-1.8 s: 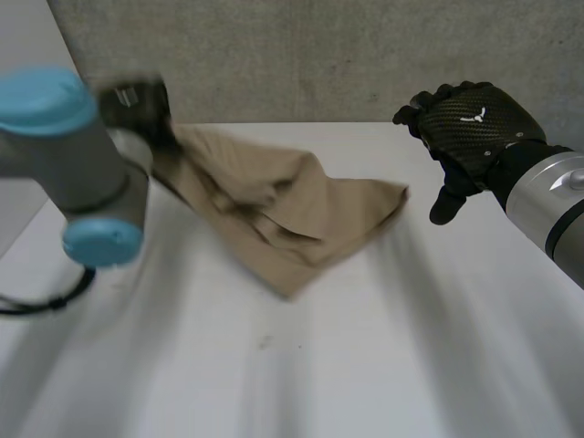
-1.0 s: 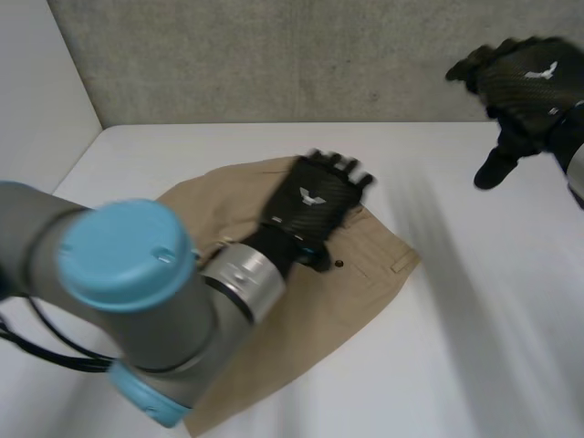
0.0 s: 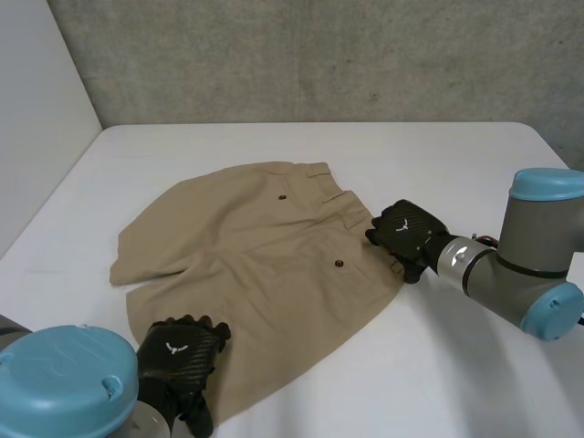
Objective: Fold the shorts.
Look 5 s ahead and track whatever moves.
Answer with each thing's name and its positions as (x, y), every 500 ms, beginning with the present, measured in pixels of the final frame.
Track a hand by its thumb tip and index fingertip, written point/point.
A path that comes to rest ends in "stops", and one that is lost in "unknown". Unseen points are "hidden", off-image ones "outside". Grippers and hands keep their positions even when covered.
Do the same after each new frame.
khaki shorts: (255, 274) (255, 274) (255, 274) (255, 274) (255, 274) (255, 274) (255, 274) (256, 266) (265, 236) (285, 212) (310, 233)
left black-gloved robot hand: (204, 432)/(227, 333) (206, 436)/(228, 351) (201, 436)/(223, 348) (200, 436)/(221, 350) (200, 436)/(220, 353) (203, 436)/(223, 359) (206, 432)/(222, 383) (198, 351)/(206, 321) (157, 211)/(160, 182) (149, 111)/(150, 88) (200, 138)/(203, 121)
right black-gloved robot hand: (410, 279)/(369, 235) (412, 273)/(374, 228) (422, 273)/(383, 225) (415, 266)/(381, 228) (407, 259)/(378, 231) (402, 248)/(381, 227) (403, 252)/(381, 230) (404, 251)/(385, 230) (465, 178)/(457, 159) (500, 127)/(501, 109) (451, 169)/(450, 151)

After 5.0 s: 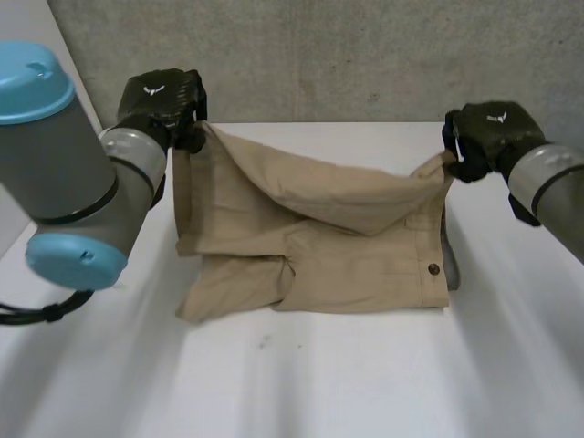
khaki shorts: (310, 233) (294, 255) (289, 249) (290, 209) (291, 161) (284, 161) (300, 198) (308, 255) (308, 257) (308, 257) (310, 244)
left black-gloved robot hand: (200, 138)/(203, 121) (189, 186)/(191, 170) (187, 168)/(189, 152) (152, 109)/(155, 95) (109, 41)/(113, 27) outside (170, 84)/(169, 68) (209, 114)/(201, 23) (197, 196)/(200, 103) (218, 339)/(240, 247) (223, 346)/(248, 255)
right black-gloved robot hand: (451, 169)/(450, 151) (446, 266)/(434, 215) (433, 281)/(410, 224) (460, 197)/(444, 149) (496, 87)/(493, 52) (541, 24)/(545, 5) (488, 76)/(484, 54) (407, 167)/(390, 89) (430, 251)/(400, 174) (391, 258)/(381, 242) (415, 217)/(399, 157)

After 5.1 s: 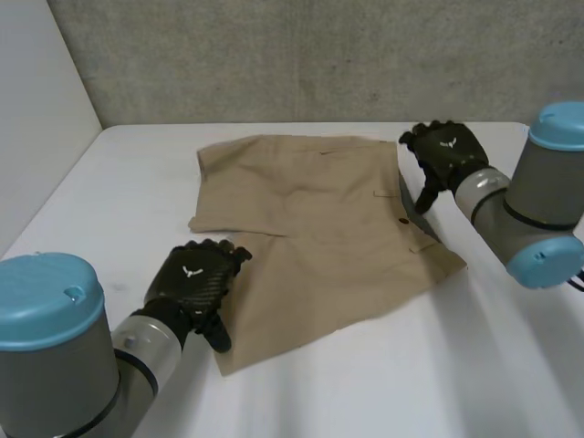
khaki shorts: (310, 241) (310, 245) (310, 245) (314, 237) (317, 256) (325, 291) (325, 264) (326, 262) (327, 264) (333, 263) (333, 270)
left black-gloved robot hand: (224, 347)/(249, 256) (223, 388)/(245, 306) (230, 380)/(245, 330) (225, 329)/(235, 297) (186, 292)/(193, 271) (192, 254)/(198, 236) (214, 202)/(220, 184) (218, 199)/(233, 133) (217, 257)/(230, 170) (214, 280)/(228, 191) (236, 292)/(246, 205)
right black-gloved robot hand: (420, 209)/(402, 140) (448, 287)/(419, 235) (442, 282)/(424, 249) (449, 276)/(434, 251) (481, 302)/(465, 284) (485, 302)/(468, 281) (437, 237)/(420, 213) (435, 207)/(415, 141) (451, 291)/(433, 234) (463, 292)/(456, 267) (443, 288)/(434, 256)

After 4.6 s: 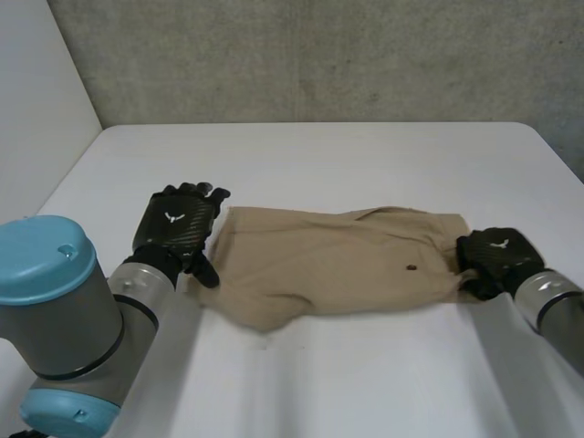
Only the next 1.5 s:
khaki shorts: (334, 263) (333, 272) (332, 281) (330, 290)
left black-gloved robot hand: (214, 283)/(227, 193) (242, 294)/(251, 208) (269, 306)/(275, 223) (297, 318)/(298, 238)
right black-gloved robot hand: (465, 287)/(461, 268) (438, 288)/(427, 253) (411, 290)/(393, 238) (383, 292)/(360, 224)

